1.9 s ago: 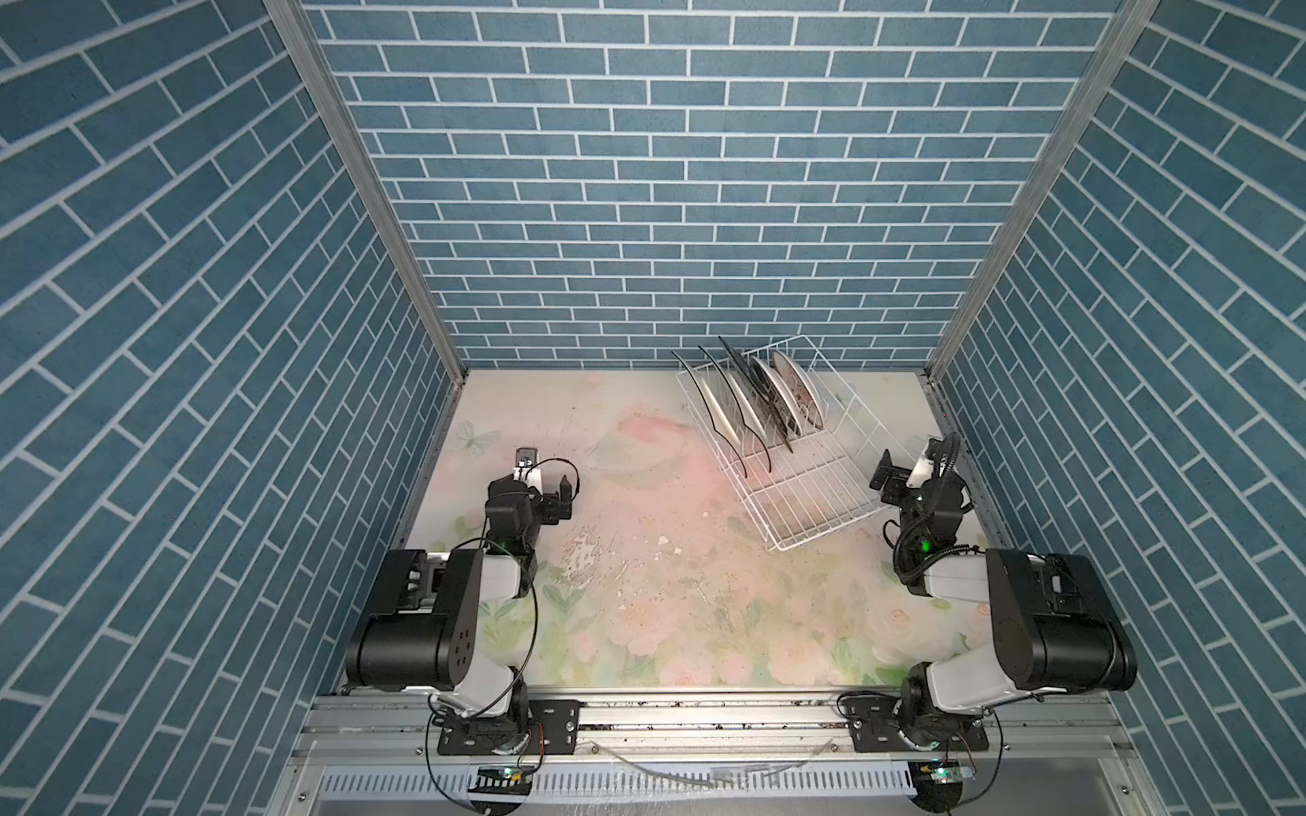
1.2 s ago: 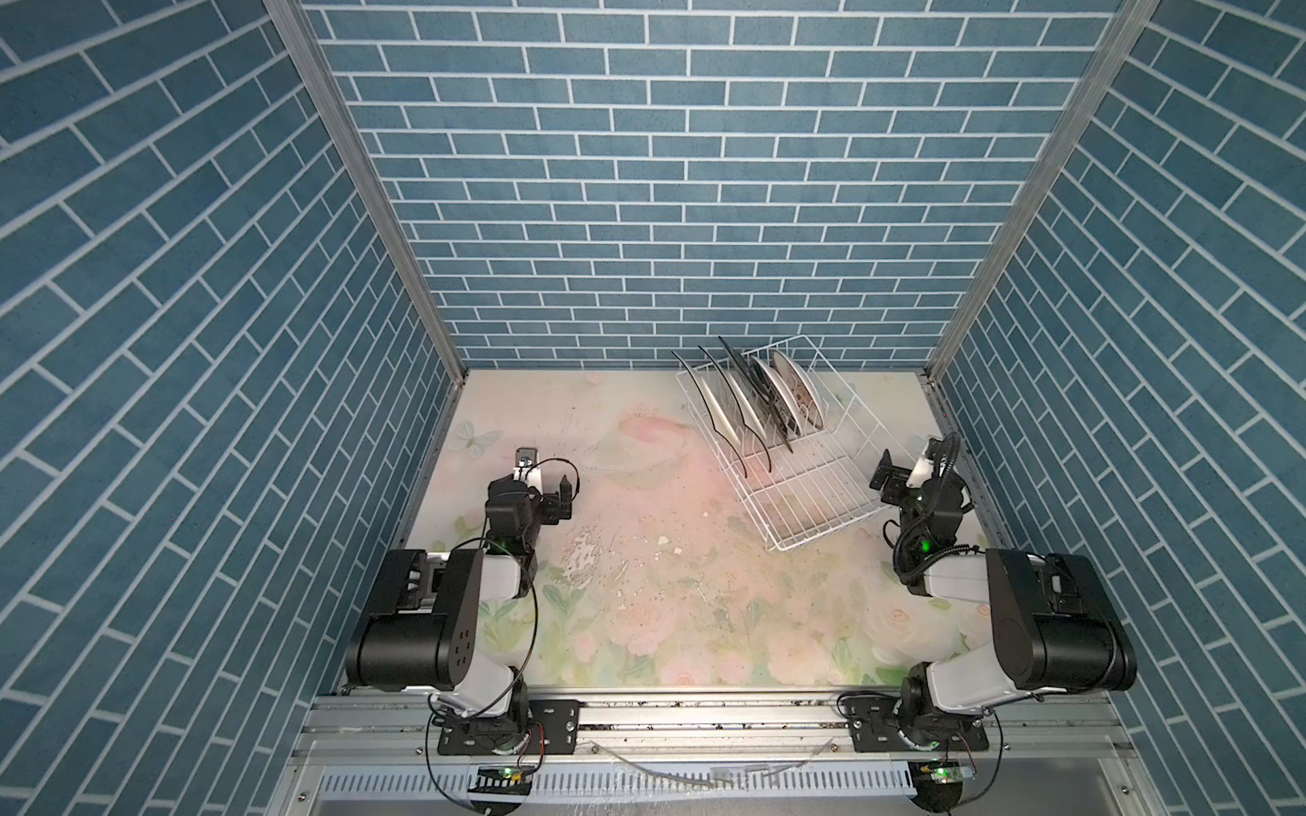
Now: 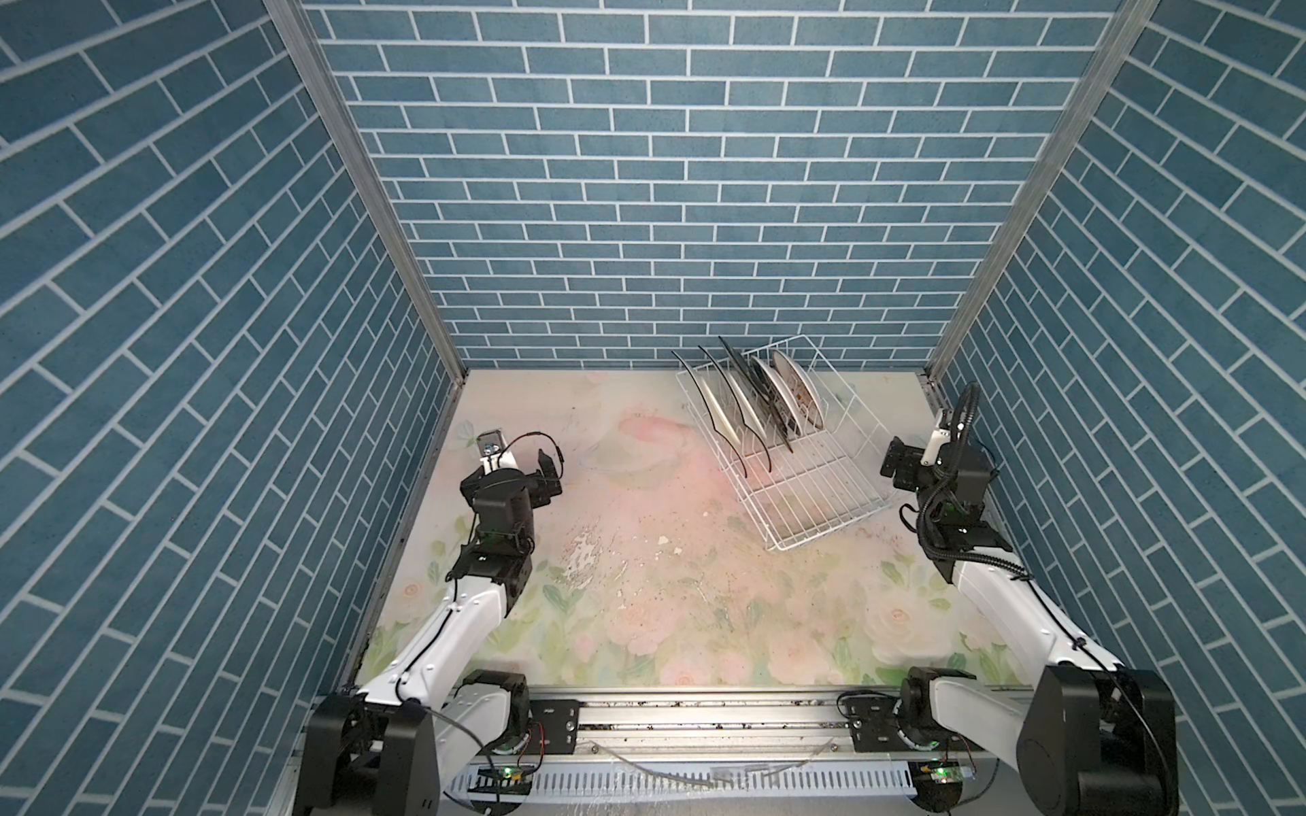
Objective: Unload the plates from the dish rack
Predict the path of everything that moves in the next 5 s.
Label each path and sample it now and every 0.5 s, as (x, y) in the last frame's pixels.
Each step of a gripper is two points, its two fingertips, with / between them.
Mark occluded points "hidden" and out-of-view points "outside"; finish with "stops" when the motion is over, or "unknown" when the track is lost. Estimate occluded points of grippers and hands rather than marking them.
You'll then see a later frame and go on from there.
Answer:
robot's left gripper: (486, 468)/(541, 453) (561, 488)/(613, 484) (588, 507)/(639, 505) (590, 513)/(641, 510) (599, 510)/(649, 509) (599, 504)/(650, 505) (600, 502)/(651, 504) (596, 500)/(647, 501) stops
robot's right gripper: (894, 441)/(949, 453) (850, 427)/(902, 428) (770, 488)/(801, 473) (735, 487)/(759, 468) (725, 477)/(747, 461) (718, 452)/(741, 437) (719, 437)/(738, 425) (719, 427)/(733, 419) stops

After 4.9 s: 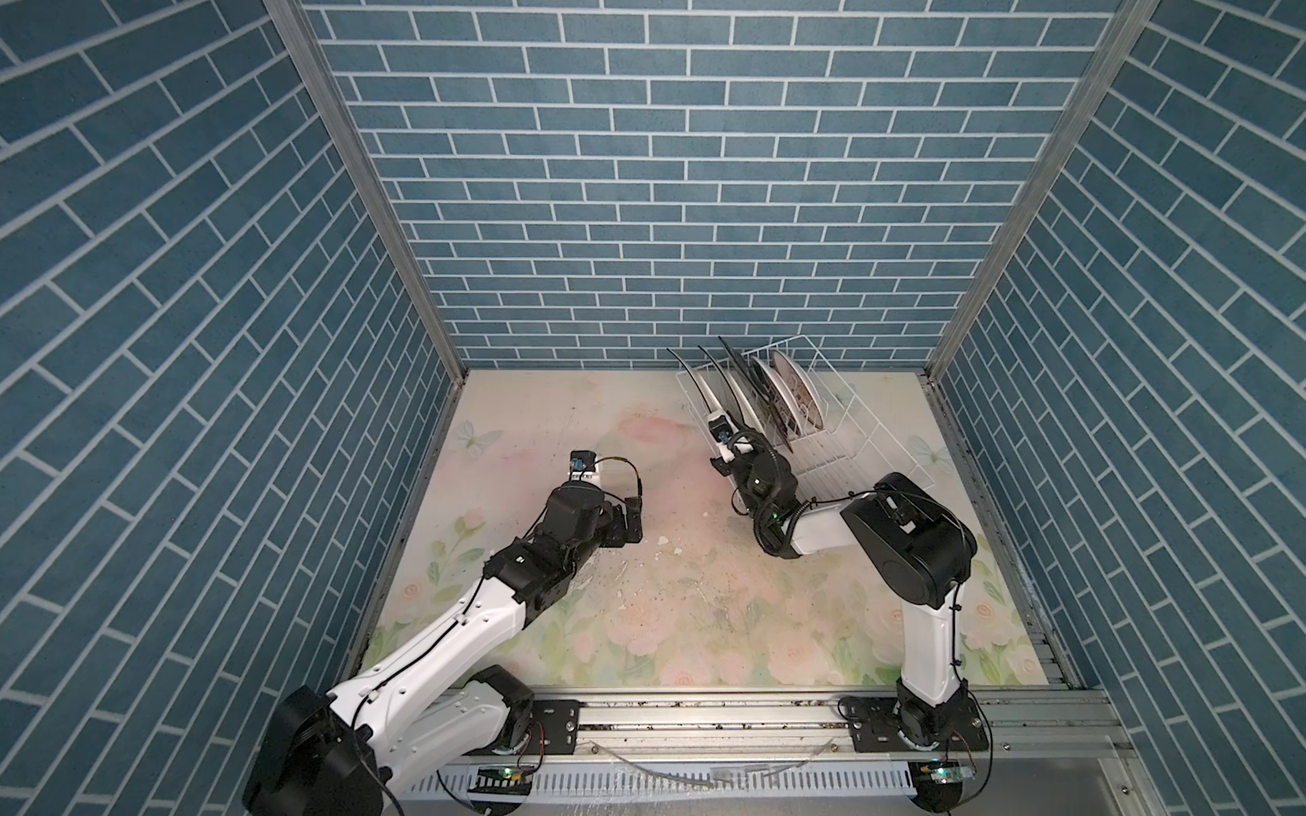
white square plate with black rim: (708, 404) (711, 408) (712, 410) (710, 408) (703, 401) (692, 402) (689, 397) (693, 382) (698, 367) (698, 361) (699, 357)
robot's left gripper: (589, 501)/(640, 501) (586, 503)/(638, 503) (585, 504)/(636, 503) (580, 508)/(631, 507) (578, 511)/(629, 509) (574, 516)/(626, 513) (569, 517)/(622, 513) (560, 517)/(613, 512) (560, 514)/(609, 506) (567, 495)/(607, 486) (608, 447)/(641, 439)
robot's right gripper: (720, 417)/(726, 414) (720, 420)/(726, 417) (725, 423)/(730, 419) (722, 421)/(728, 418) (718, 419)/(725, 415) (705, 422)/(711, 418) (701, 419)/(707, 415) (705, 403)/(713, 398) (722, 393)/(730, 388) (727, 387)/(734, 385) (726, 378)/(731, 377)

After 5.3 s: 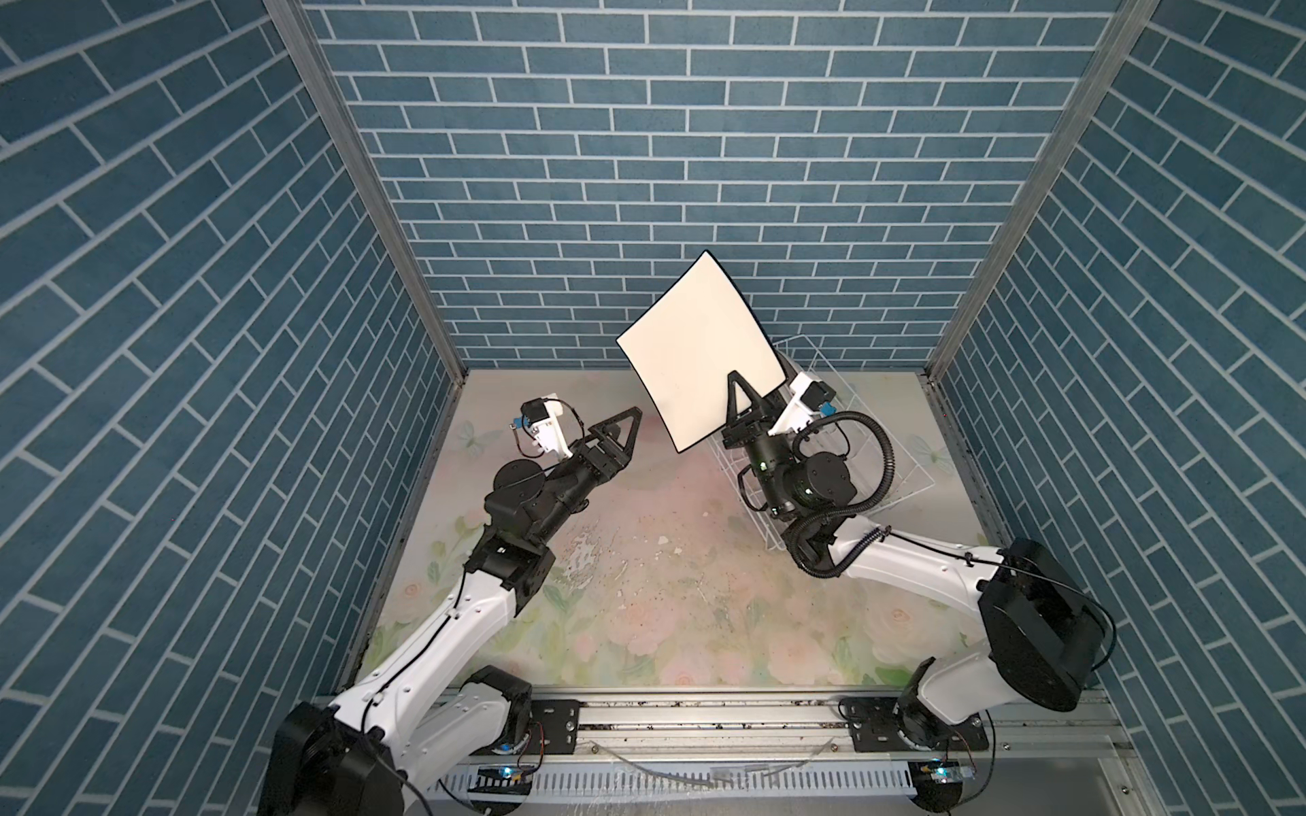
white square plate with black rim: (702, 351) (705, 348) (675, 369) (665, 374) (663, 371) (661, 373) (641, 371) (604, 377) (552, 424) (526, 460) (504, 477)
robot's left gripper: (618, 426)/(639, 411) (628, 415)/(639, 400) (631, 405)/(634, 395) (630, 402)/(631, 397) (629, 397)/(629, 395) (627, 399)/(627, 396) (613, 398)/(612, 395) (570, 403)/(570, 400) (530, 456)/(531, 451) (516, 492)/(516, 487) (499, 508)/(499, 502)
robot's right gripper: (734, 372)/(739, 372) (742, 365)/(745, 366) (710, 386)/(712, 387) (702, 388)/(704, 389) (701, 385)/(702, 387) (703, 381)/(706, 387) (720, 364)/(726, 380) (741, 371)/(750, 390) (766, 384)/(789, 399) (755, 411)/(793, 418) (745, 414)/(782, 420)

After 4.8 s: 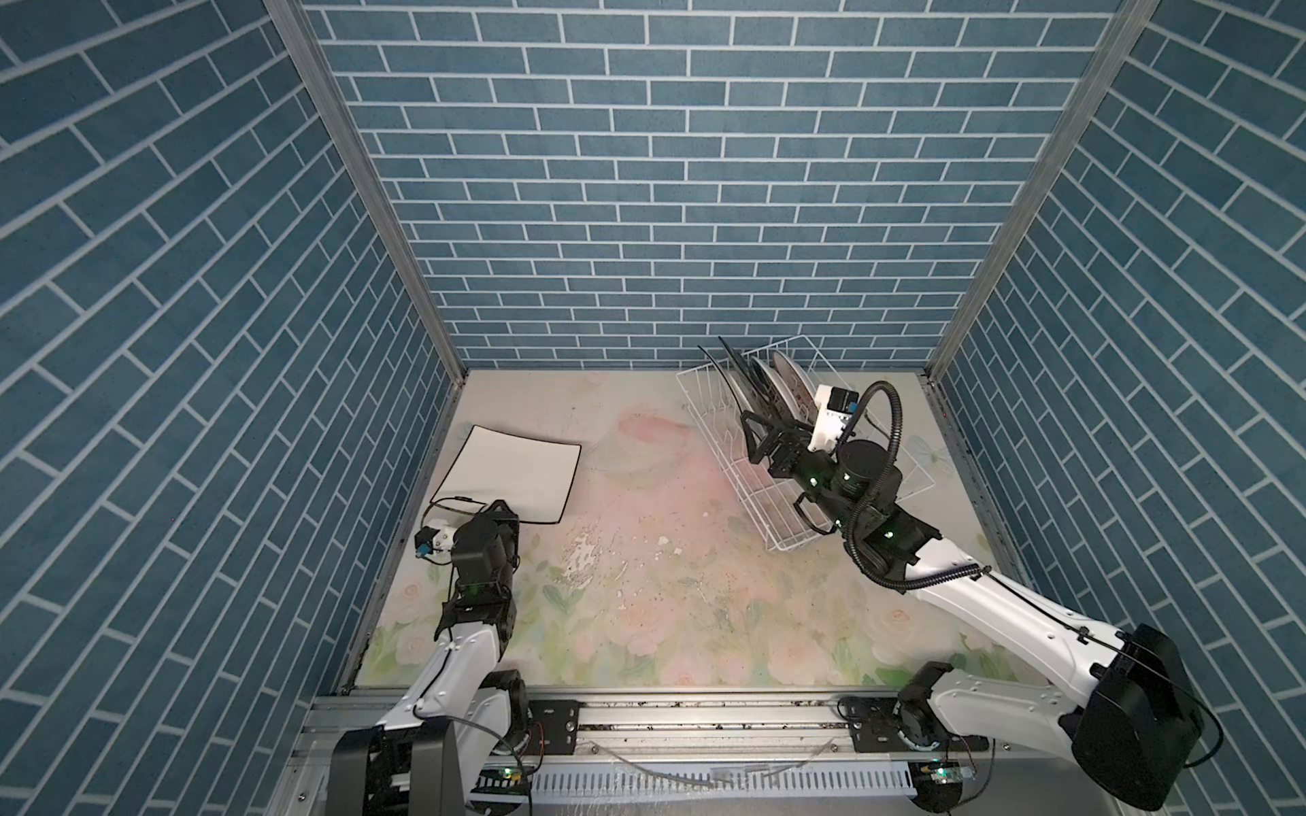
robot's left gripper: (501, 506)/(501, 500) (492, 511)/(491, 506) (493, 510)/(492, 505) (494, 502)/(493, 497) (492, 495)/(487, 480) (486, 503)/(478, 463) (488, 511)/(481, 468) (491, 521)/(485, 476) (481, 521)/(484, 474) (517, 504)/(542, 467) (547, 519)/(579, 490)
robot's right gripper: (745, 413)/(783, 419) (744, 414)/(781, 420) (745, 414)/(782, 419) (746, 418)/(783, 424) (745, 423)/(782, 429) (745, 427)/(782, 434) (754, 437)/(795, 445) (766, 450)/(811, 460) (774, 451)/(826, 453) (770, 480)/(818, 468) (747, 466)/(788, 442)

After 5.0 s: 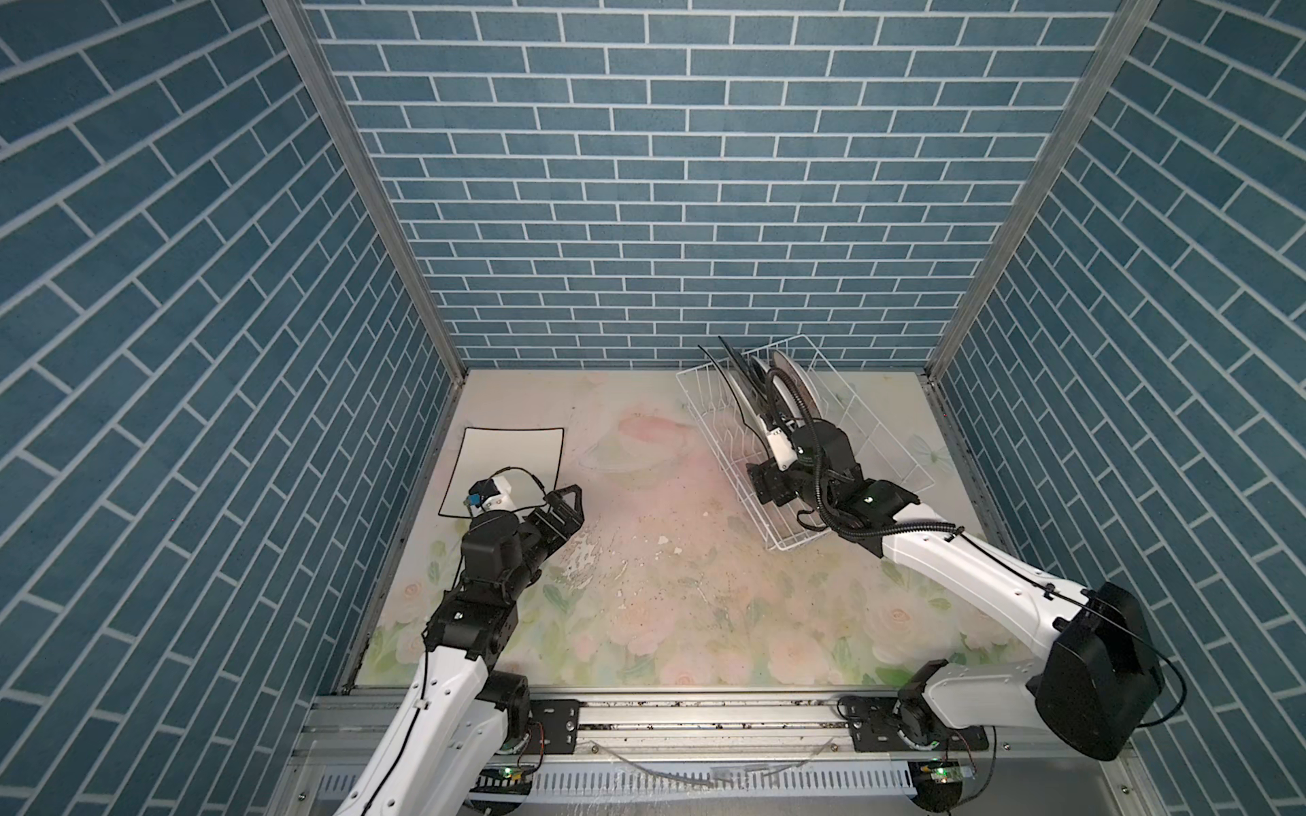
robot's right gripper: (748, 468)/(790, 444) (747, 456)/(778, 434) (748, 444)/(776, 425) (748, 440)/(774, 423) (747, 441)/(770, 425) (744, 437)/(763, 424) (744, 436)/(761, 424) (746, 430)/(758, 421) (753, 425)/(762, 419) stops

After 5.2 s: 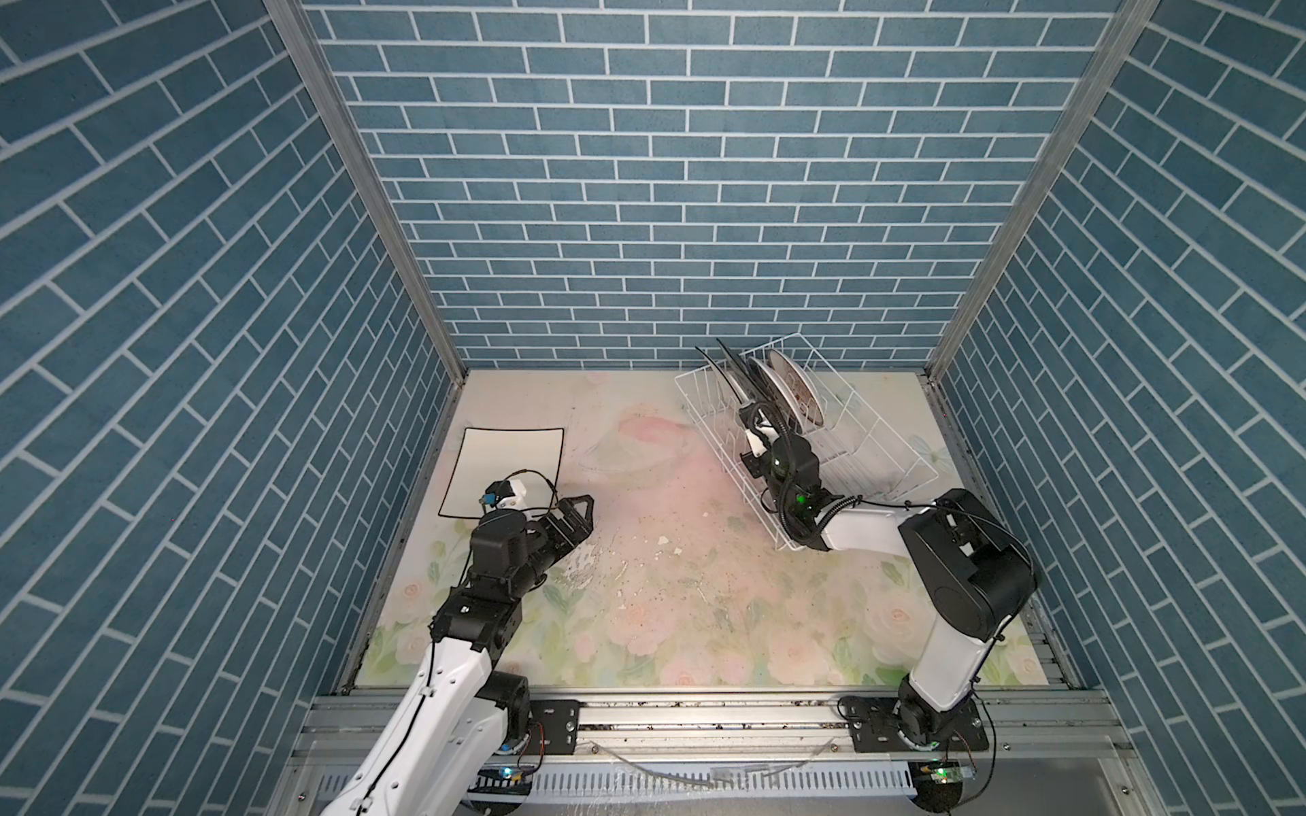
robot's right gripper: (753, 422)/(759, 420) (753, 422)/(759, 420) (751, 420)/(757, 417) (751, 414)/(757, 411) (749, 407)/(755, 404) (745, 403)/(751, 400) (745, 401)/(751, 398) (729, 409)/(733, 406) (728, 412)/(732, 409) (735, 408)/(739, 405) (741, 401)/(744, 398)

